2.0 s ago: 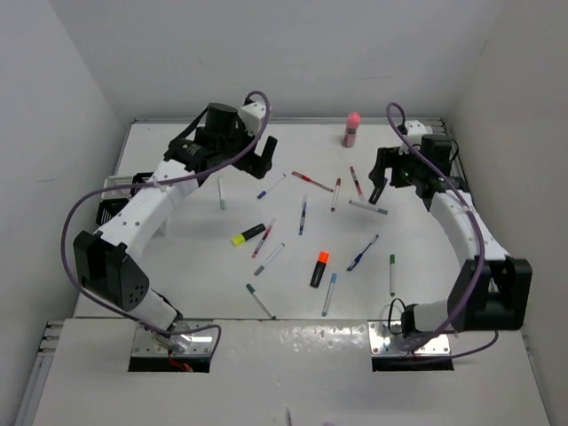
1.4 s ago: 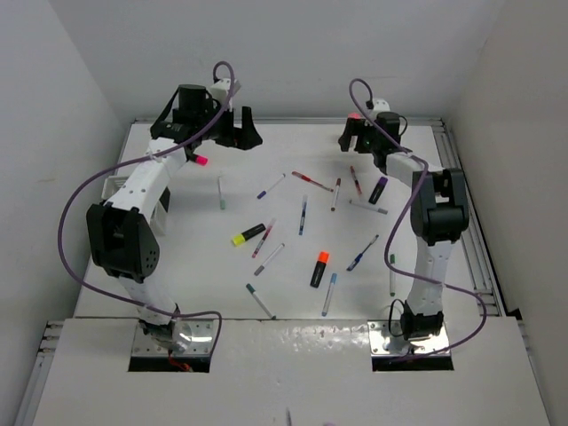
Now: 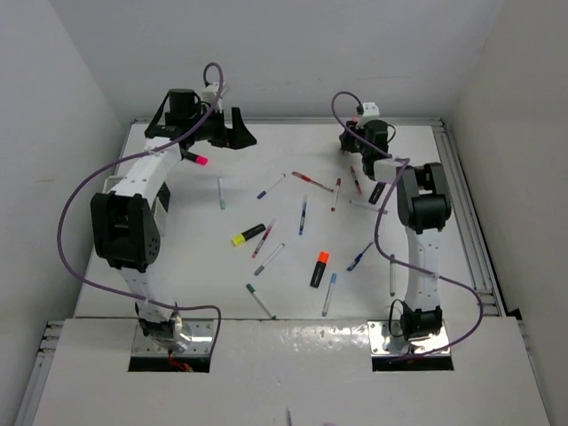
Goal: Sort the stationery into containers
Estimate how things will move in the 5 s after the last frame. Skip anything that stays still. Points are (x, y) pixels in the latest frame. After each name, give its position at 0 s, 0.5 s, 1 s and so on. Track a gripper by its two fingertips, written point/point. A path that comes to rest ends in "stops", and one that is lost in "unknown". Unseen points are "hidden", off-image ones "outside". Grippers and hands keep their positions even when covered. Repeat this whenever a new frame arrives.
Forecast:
clear tube with pink cap: (350, 134) (327, 163) (303, 193) (280, 223) (275, 224) (273, 224) (201, 174) (136, 164) (99, 186) (97, 180) (110, 171)
left gripper: (257, 142)/(230, 148) (258, 159)/(239, 168) (262, 175)/(251, 188) (265, 191)/(263, 207) (268, 198)/(265, 209) (268, 201)/(265, 209) (194, 154)/(189, 163) (127, 145)/(121, 154) (91, 166)/(84, 175) (89, 162)/(82, 171) (103, 155)/(96, 163)
right gripper: (341, 144)/(356, 150) (321, 168)/(331, 178) (301, 194)/(306, 207) (281, 220)/(280, 236) (278, 221)/(276, 237) (274, 221)/(271, 238) (291, 210)/(307, 219) (305, 204)/(332, 210) (312, 204)/(339, 211) (312, 199)/(338, 206) (310, 193)/(335, 201)

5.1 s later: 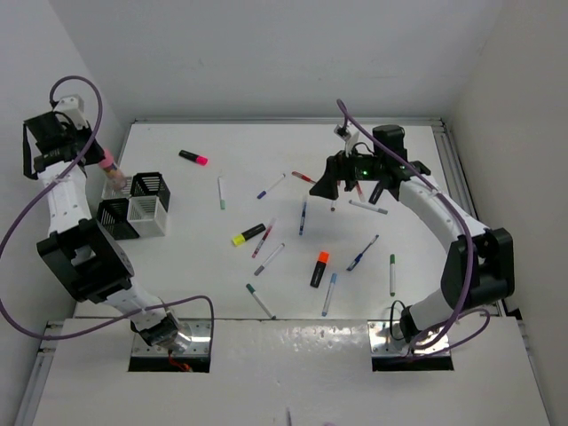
clear tube with pink cap: (112, 170) (115, 179) (119, 188) (120, 190) (120, 190) hidden (120, 190) stops
black highlighter with pink cap: (193, 157) (193, 157) (193, 157) (193, 157) (193, 157) (193, 157) (192, 165) (202, 173) (207, 175) stops
left gripper: (106, 154)/(98, 162) (128, 127)/(118, 139) (151, 101)/(138, 116) (194, 138)/(177, 144) (201, 148)/(188, 150) (192, 144)/(177, 144) (188, 152)/(171, 151) (192, 163)/(173, 161) (208, 156)/(190, 154) (218, 160)/(200, 155) (216, 169)/(203, 163)
right gripper: (310, 193)/(335, 200) (311, 192)/(335, 199) (311, 192)/(336, 199) (317, 194)/(342, 201) (323, 197)/(348, 204) (325, 202)/(350, 209) stops

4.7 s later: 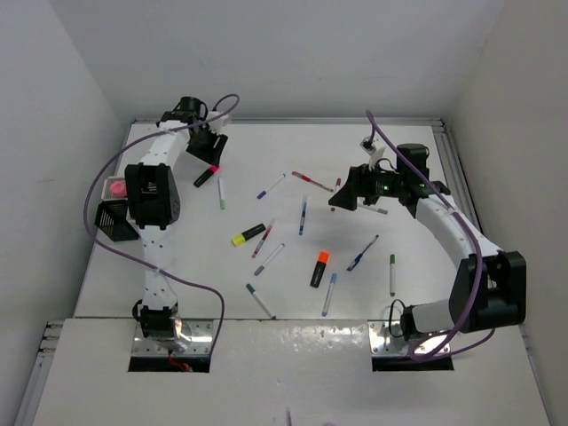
black highlighter with pink cap: (207, 175) (207, 175) (200, 152) (161, 143) (137, 195) (120, 195) (111, 200) (116, 211) (120, 216) stops
left gripper: (218, 166)/(201, 159) (215, 171)/(204, 166) (207, 149)/(198, 149) (169, 138)/(158, 146) (142, 190)/(133, 199) (124, 190)/(115, 199) (114, 192)/(105, 201) (121, 200)/(103, 213) (118, 188)/(101, 208) (123, 190)/(104, 210) (124, 193)/(105, 209)
right gripper: (328, 203)/(353, 210) (328, 204)/(353, 210) (328, 202)/(353, 208) (330, 198)/(355, 204) (333, 195)/(359, 201) (336, 193)/(362, 199) (341, 192)/(367, 198) (363, 179)/(389, 185) (380, 181)/(400, 185) (376, 182)/(395, 186) (372, 181)/(390, 187)

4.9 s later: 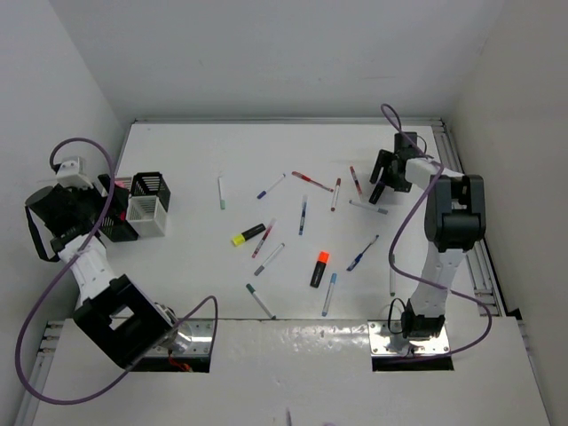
black highlighter with purple cap: (378, 190) (378, 189) (378, 190) (375, 185) (338, 176) (295, 170) hidden hidden hidden hidden hidden
left gripper: (125, 195)/(106, 211) (120, 186)/(104, 203) (114, 178)/(102, 196) (112, 166)/(102, 186) (156, 161)/(140, 184) (225, 172)/(205, 191) (250, 180)/(238, 192) (256, 177)/(249, 188) (258, 178)/(253, 185) (253, 179)/(250, 184) (202, 176)/(197, 179)
right gripper: (371, 182)/(391, 188) (374, 180)/(387, 183) (373, 183)/(385, 186) (370, 181)/(381, 183) (333, 175)/(343, 174) (278, 184)/(285, 178) (261, 196)/(265, 188) (258, 198)/(263, 190) (255, 199)/(260, 190) (252, 209)/(264, 178) (273, 205)/(290, 179)

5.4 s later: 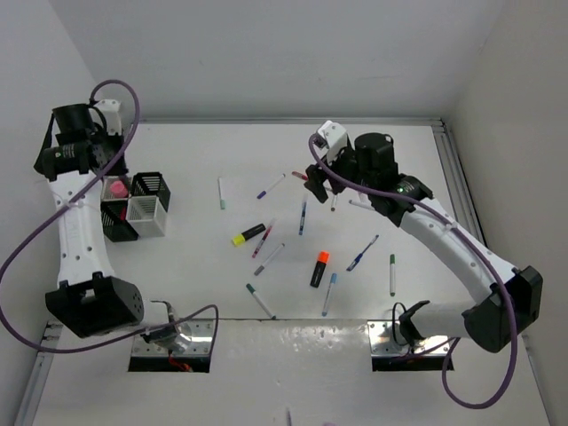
black highlighter with purple cap: (122, 175) (103, 201) (116, 212) (118, 214) (118, 214) (118, 214) (118, 214) hidden hidden hidden hidden
black highlighter with yellow cap: (248, 234) (248, 234) (248, 234) (248, 234) (248, 234) (248, 235) (247, 231) (232, 211) (211, 183) (208, 182) (211, 194)
left gripper: (127, 171)/(117, 174) (106, 188)/(95, 190) (121, 195)/(99, 196) (141, 187)/(116, 193) (153, 190)/(127, 199) (157, 193)/(131, 202) (160, 185)/(137, 199) (177, 173)/(154, 193) (200, 165)/(176, 185) (202, 167)/(187, 180) (200, 172)/(195, 177)
right gripper: (307, 183)/(323, 202) (319, 191)/(336, 205) (320, 215)/(336, 223) (265, 224)/(278, 236) (248, 229)/(258, 243) (246, 231)/(253, 244) (244, 227)/(248, 237) (230, 209)/(234, 212) (207, 186)/(213, 178) (206, 185)/(214, 178) (202, 187)/(217, 189)

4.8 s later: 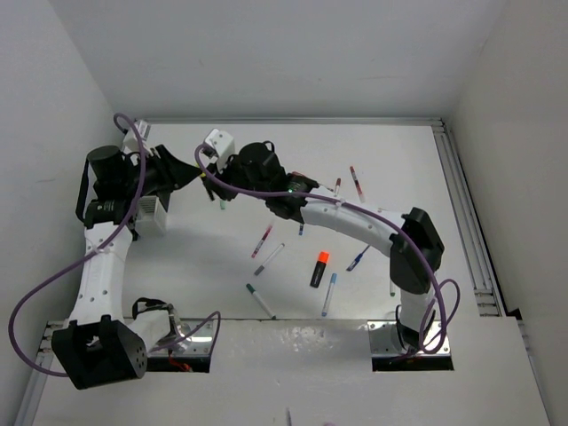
black highlighter with yellow cap: (206, 182) (219, 208) (220, 206) (220, 206) (220, 206) (220, 206) (222, 209) (208, 195) (128, 182) (108, 188) (104, 201)
left gripper: (203, 170)/(196, 176) (200, 180)/(192, 183) (216, 194)/(197, 195) (236, 197)/(220, 197) (237, 201)/(223, 211) (235, 204)/(228, 213) (236, 206)/(232, 214) (216, 188)/(216, 195) (132, 175)/(125, 179) (110, 180)/(101, 183) (107, 191)/(97, 194)
right gripper: (205, 185)/(216, 178) (222, 189)/(242, 203) (308, 192)/(323, 204) (336, 204)/(350, 214) (338, 206)/(353, 216) (340, 206)/(355, 216) (341, 207)/(356, 216) (340, 207)/(355, 216) (336, 206)/(351, 216) stops

